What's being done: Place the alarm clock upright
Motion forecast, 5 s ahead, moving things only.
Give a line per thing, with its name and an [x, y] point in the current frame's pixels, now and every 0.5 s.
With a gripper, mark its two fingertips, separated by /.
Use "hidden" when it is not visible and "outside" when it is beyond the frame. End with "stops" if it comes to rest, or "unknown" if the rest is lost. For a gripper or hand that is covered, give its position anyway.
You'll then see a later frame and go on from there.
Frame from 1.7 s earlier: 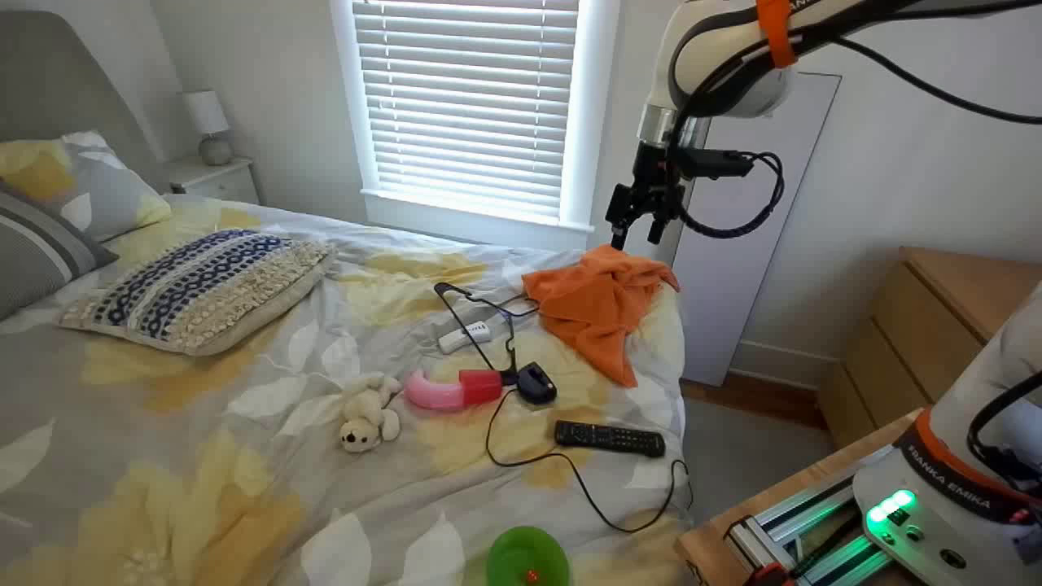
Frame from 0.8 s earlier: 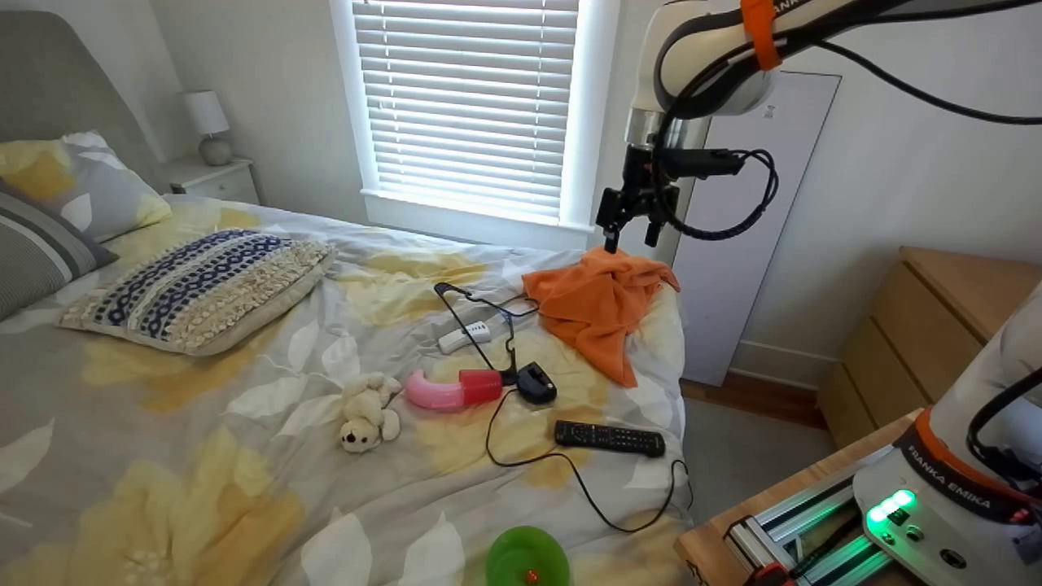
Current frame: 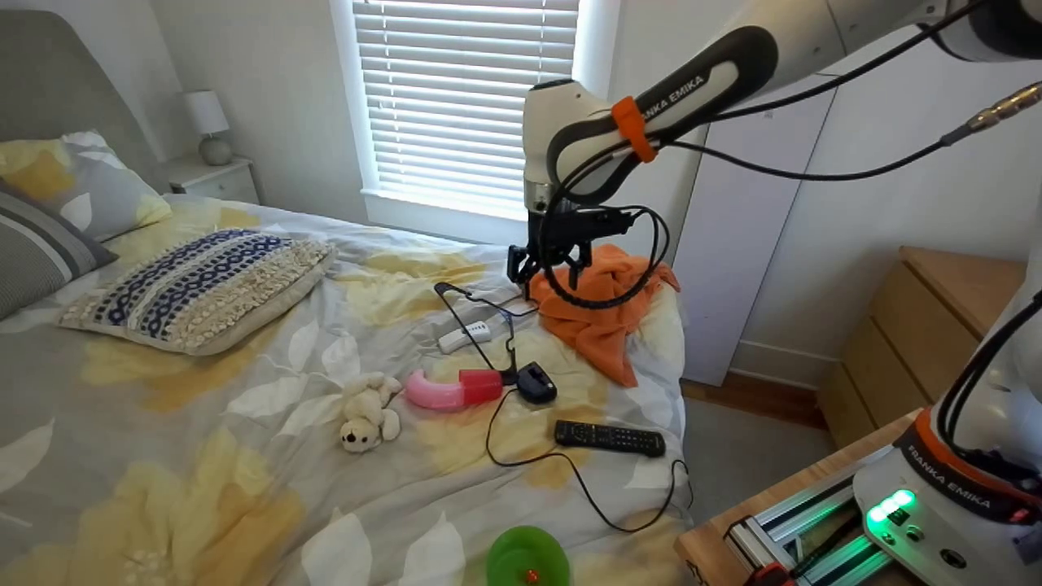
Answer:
black alarm clock: [536, 384] [536, 384] [536, 384] [536, 384] [536, 384] [536, 384] [536, 384] [535, 384] [535, 382] [534, 381] [522, 363]
gripper: [571, 288]/[529, 299] [565, 288]/[523, 298] [562, 302]/[522, 313] [552, 332]/[514, 343] [549, 349]/[513, 359] [549, 358]/[512, 369] [550, 363]/[514, 373] [551, 368]/[515, 379] [548, 375]/[520, 384] [546, 374]/[519, 383] [533, 356]/[507, 364]

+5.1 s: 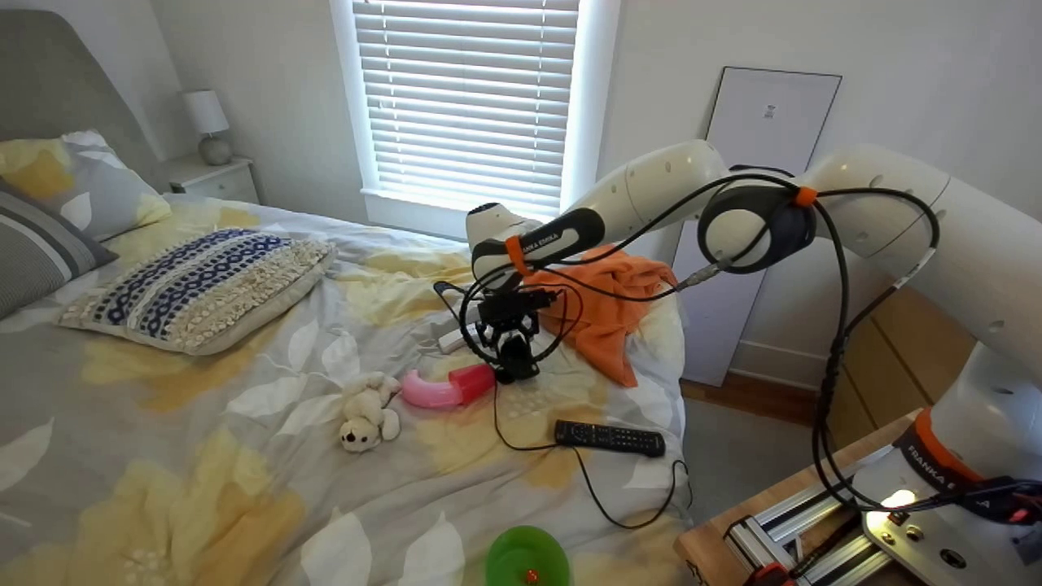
black alarm clock: [518, 356] [514, 342] [529, 337] [542, 337] [545, 336] [544, 339] hidden hidden hidden hidden hidden
gripper: [528, 349]/[502, 357] [525, 332]/[499, 338] [540, 322]/[513, 325] [554, 324]/[526, 326] [557, 324]/[529, 325] [549, 329]/[520, 330] [551, 328]/[523, 326] [556, 342]/[529, 341] [555, 350]/[527, 350] [554, 370]/[526, 371] [556, 373]/[524, 375]

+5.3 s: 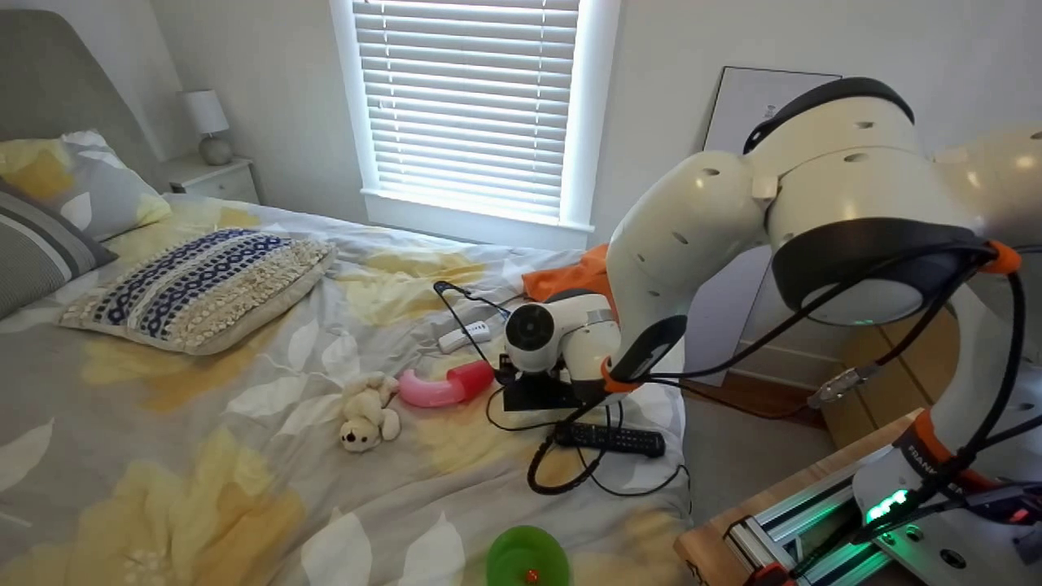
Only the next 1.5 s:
gripper: [555, 368]/[516, 370] [551, 345]/[512, 349] [569, 338]/[534, 349] [586, 326]/[557, 343]

